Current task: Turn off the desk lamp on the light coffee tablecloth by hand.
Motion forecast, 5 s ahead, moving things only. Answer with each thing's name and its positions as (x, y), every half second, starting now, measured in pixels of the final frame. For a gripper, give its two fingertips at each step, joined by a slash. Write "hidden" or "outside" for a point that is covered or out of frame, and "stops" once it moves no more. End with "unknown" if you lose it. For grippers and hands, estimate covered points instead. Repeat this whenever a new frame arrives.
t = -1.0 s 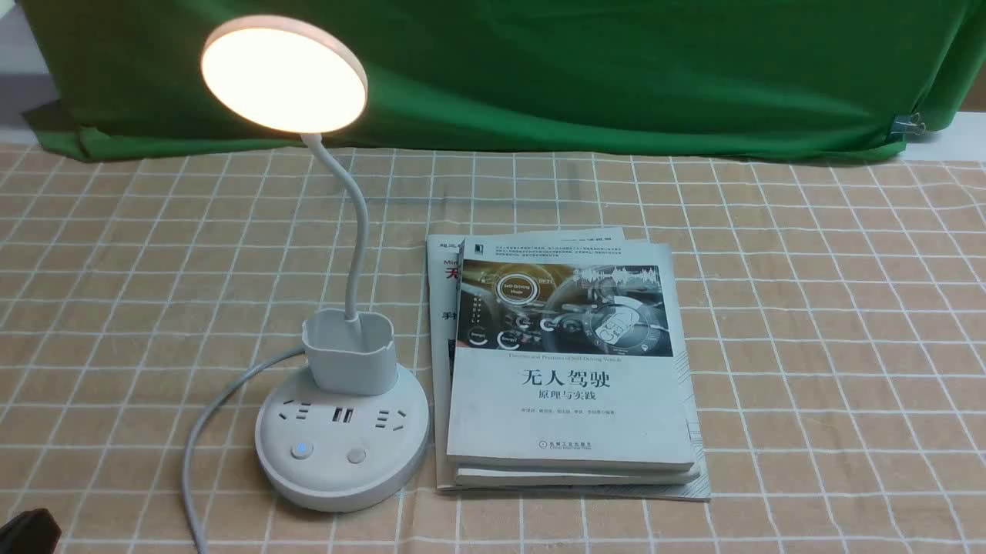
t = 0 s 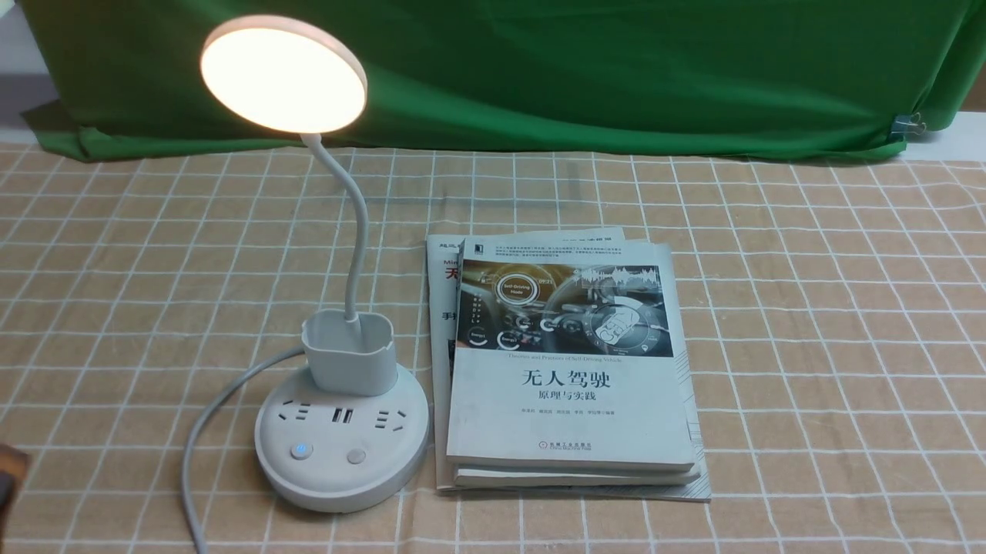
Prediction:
robot's left gripper: outside (21, 434)/(21, 434) (150, 509)/(151, 509) (363, 470)/(363, 470) (358, 448)/(358, 448) (360, 469)/(360, 469) (361, 447)/(361, 447) (361, 462)/(362, 462) (363, 439)/(363, 439) (362, 468)/(363, 468) (359, 435)/(359, 435)

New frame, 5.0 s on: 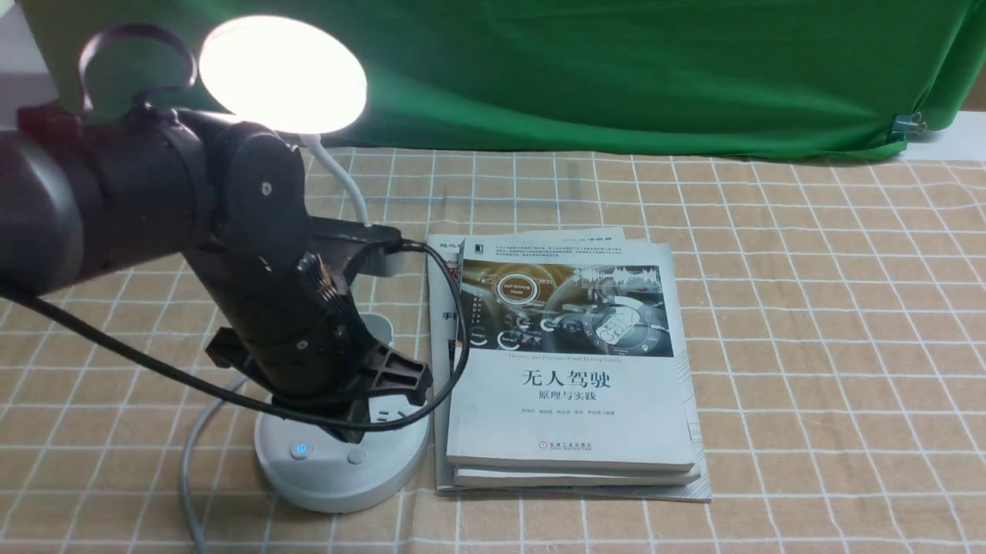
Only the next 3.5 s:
robot's left gripper: (359, 435)/(359, 435) (363, 466)/(364, 466) (320, 447)/(320, 447) (186, 520)/(186, 521) (149, 534)/(150, 534) (136, 519)/(136, 519) (0, 535)/(1, 535) (6, 536)/(7, 536)

